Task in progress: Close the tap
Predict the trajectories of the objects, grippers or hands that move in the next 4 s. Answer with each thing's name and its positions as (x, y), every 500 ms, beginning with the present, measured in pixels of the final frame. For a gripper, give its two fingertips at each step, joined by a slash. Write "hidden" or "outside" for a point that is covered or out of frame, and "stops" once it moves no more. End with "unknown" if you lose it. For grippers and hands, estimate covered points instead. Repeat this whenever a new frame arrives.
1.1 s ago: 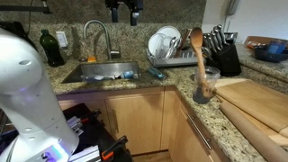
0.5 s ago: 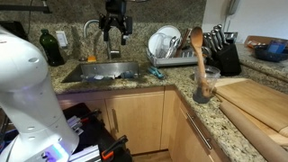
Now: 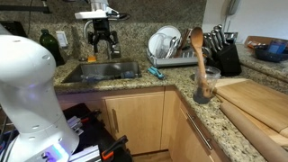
black robot gripper: (96, 53)/(113, 55) (98, 55)/(113, 54) (103, 53)/(117, 53) (109, 53)/(122, 54) (116, 55)/(128, 56) (116, 54)/(128, 55) (117, 52)/(129, 53) (114, 51)/(126, 53) (112, 51)/(124, 52)

